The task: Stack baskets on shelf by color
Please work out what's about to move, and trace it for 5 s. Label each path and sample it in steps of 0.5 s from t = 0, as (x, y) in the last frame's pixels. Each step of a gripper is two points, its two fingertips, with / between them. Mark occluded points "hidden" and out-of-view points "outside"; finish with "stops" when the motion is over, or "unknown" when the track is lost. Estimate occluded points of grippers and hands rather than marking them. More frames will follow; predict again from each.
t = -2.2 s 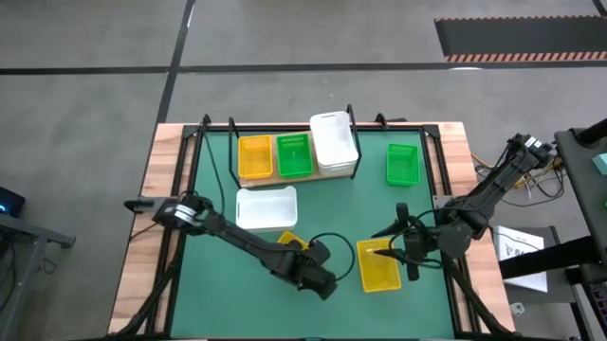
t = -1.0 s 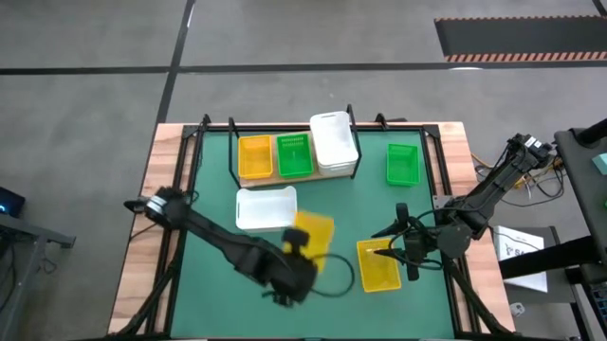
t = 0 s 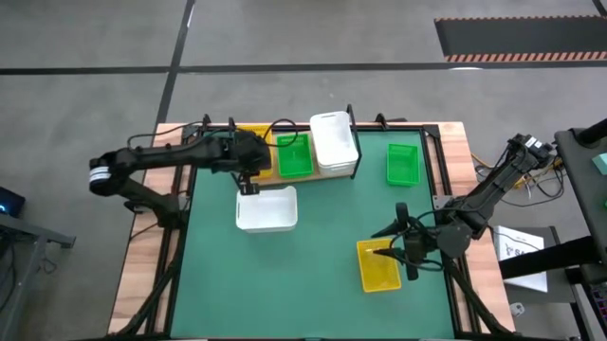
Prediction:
yellow plastic basket: (378, 264) (378, 264) (378, 264) (378, 264) (378, 264) (378, 264) (378, 264) (378, 264) (378, 263) (367, 259) (324, 228)
robot's left gripper: (262, 164)/(262, 164) (262, 164)/(262, 164) (264, 163)/(264, 166) (268, 170)/(269, 174) (308, 236)/(308, 240) (325, 271)/(324, 275) (309, 276)/(309, 280) (290, 255)/(289, 258) (274, 243)/(274, 247) (269, 243)/(268, 246) (254, 225)/(254, 229)
robot's right gripper: (373, 251)/(371, 238) (370, 245)/(368, 232) (370, 245)/(368, 232) (370, 245)/(368, 232) (370, 245)/(368, 232) (366, 254)/(365, 241) (363, 271)/(360, 258) (373, 292)/(370, 278) (382, 296)/(381, 284) (378, 290)/(378, 290) (325, 261)/(325, 261)

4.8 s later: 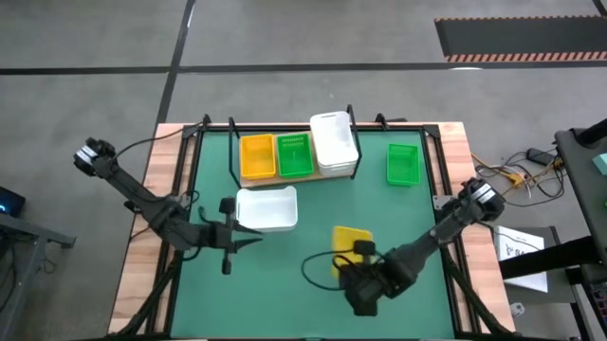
yellow plastic basket: (352, 253) (283, 189) (268, 162) (263, 149) (259, 155) stops
white plastic basket: (267, 209) (267, 209) (267, 209) (267, 209) (267, 209) (267, 209) (267, 209) (267, 209) (267, 209) (269, 210) (283, 193)
robot's left gripper: (263, 235)/(263, 238) (246, 217)/(246, 221) (240, 211)/(240, 215) (239, 207)/(239, 211) (239, 207)/(239, 211) (239, 207)/(239, 211) (239, 208)/(240, 212) (237, 206)/(238, 209) (242, 210)/(242, 214) stops
robot's right gripper: (352, 280)/(352, 280) (285, 219)/(285, 219) (262, 172)/(262, 172) (260, 168)/(260, 168) (260, 167)/(262, 160) (257, 165)/(258, 158) (258, 161)/(258, 161) (294, 214)/(294, 213) (300, 215)/(292, 211) (299, 213)/(296, 212) (299, 235)/(299, 235)

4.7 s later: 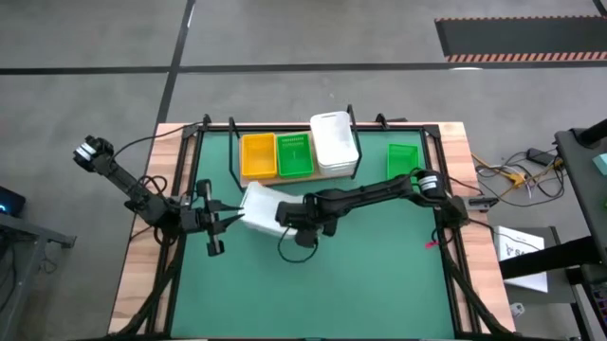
white plastic basket: (271, 211) (291, 180) (312, 149) (332, 118) (329, 125) (330, 125) (330, 126) (331, 130) (330, 134) stops
robot's right gripper: (297, 221)/(297, 221) (298, 227)/(298, 227) (319, 172)/(319, 172) (336, 153)/(336, 153) (336, 155)/(336, 155) (335, 153)/(335, 153) (337, 153)/(337, 153) (333, 156)/(333, 156) (332, 159)/(332, 153) (323, 146)/(323, 145) (330, 159)/(329, 159)

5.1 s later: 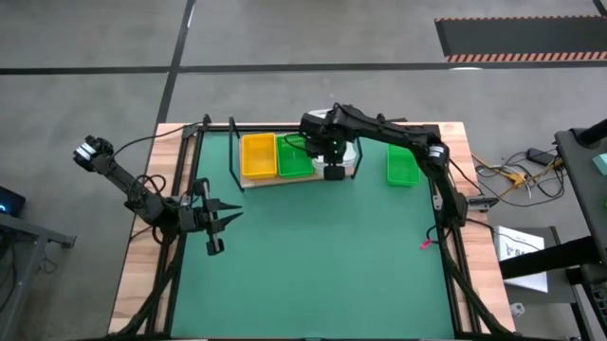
green plastic basket: (403, 165) (403, 165) (403, 165) (403, 166) (403, 171) (403, 176) (369, 191) (327, 209) (294, 189) (291, 149) (296, 147)
robot's right gripper: (330, 160)/(330, 160) (329, 168)/(329, 168) (349, 206)/(349, 206) (387, 187)/(387, 186) (392, 184)/(397, 178) (393, 187)/(396, 182) (384, 216)/(384, 216) (344, 246)/(344, 246) (297, 216)/(297, 216) (289, 170)/(289, 170) (293, 164)/(293, 164)

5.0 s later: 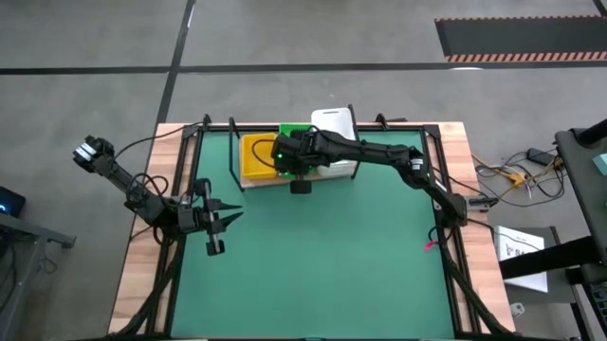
robot's left gripper: (240, 207)/(240, 211) (240, 207)/(240, 211) (242, 212)/(243, 216) (244, 228)/(243, 231) (231, 212)/(231, 215) (230, 203)/(230, 206) (232, 204)/(233, 207) (235, 207)/(236, 210) stops
robot's right gripper: (293, 164)/(293, 164) (290, 166)/(290, 160) (303, 212)/(303, 212) (323, 219)/(323, 219) (360, 204)/(360, 204) (382, 194)/(382, 194) (387, 188)/(387, 188) (382, 192)/(382, 192) stops

